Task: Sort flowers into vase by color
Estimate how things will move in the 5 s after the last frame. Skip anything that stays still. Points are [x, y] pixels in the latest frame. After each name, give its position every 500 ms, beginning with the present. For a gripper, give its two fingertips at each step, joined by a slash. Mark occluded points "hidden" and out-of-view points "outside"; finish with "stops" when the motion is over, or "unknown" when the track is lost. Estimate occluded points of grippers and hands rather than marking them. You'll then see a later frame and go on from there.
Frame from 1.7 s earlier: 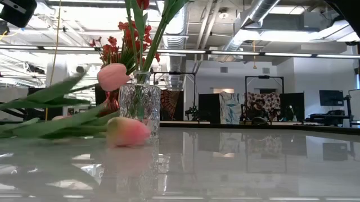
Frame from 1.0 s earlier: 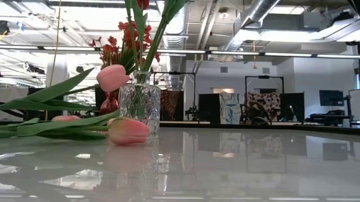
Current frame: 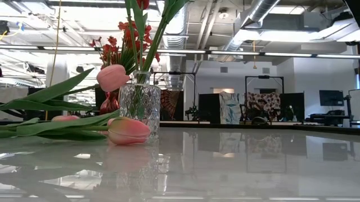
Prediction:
robot's left gripper: outside outside outside outside outside outside outside [31, 29]/[11, 2] outside outside outside

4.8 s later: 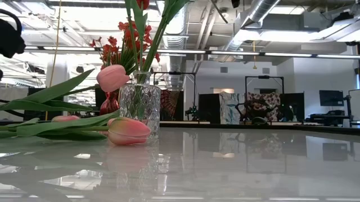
clear cut-glass vase: [139, 107] [139, 107] [139, 107] [150, 107] [160, 108] stops
purple glass vase: hidden hidden hidden hidden hidden hidden [4, 42] [6, 36] [6, 24] [6, 13] [7, 6]
pink tulip with yellowish base: [84, 130] [83, 130] [82, 130] [95, 128] [107, 121] [110, 111] [110, 60] [111, 32] [102, 15] hidden hidden
pale pink tulip: [70, 92] [70, 92] [70, 92] [86, 89] [90, 111] [96, 101] [100, 59] [103, 39] [99, 28] hidden hidden
leafy tulip stem: [70, 134] [70, 134] [70, 134] [84, 131] [93, 123] [96, 115] [100, 98] [101, 88] [100, 111] [98, 127] [98, 127]
red tulip: [138, 42] [138, 42] [138, 42] [146, 42] [154, 42] [154, 42] [154, 42] [155, 43] [154, 44] [152, 43] [151, 42]
robot's left gripper: outside outside outside outside outside outside [0, 74]/outside [21, 46]/[12, 38] [1, 33]/outside outside outside

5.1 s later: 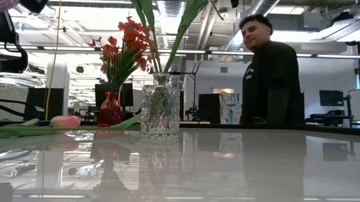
purple glass vase: [7, 4] hidden hidden [96, 4] [120, 9] [123, 10] [125, 10] [126, 11] [126, 11] [120, 9] hidden

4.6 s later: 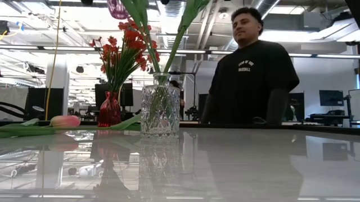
purple glass vase: [119, 8] hidden hidden hidden hidden [13, 29] [17, 39] [20, 49] [24, 61] [23, 59] [23, 57]
long green flower stem: hidden hidden hidden hidden hidden hidden hidden hidden [183, 17] [180, 30] [176, 42]
robot's left gripper: outside outside outside outside outside outside outside [36, 7]/outside [39, 16]/[6, 3] [38, 17]/[4, 4] [37, 9]/outside

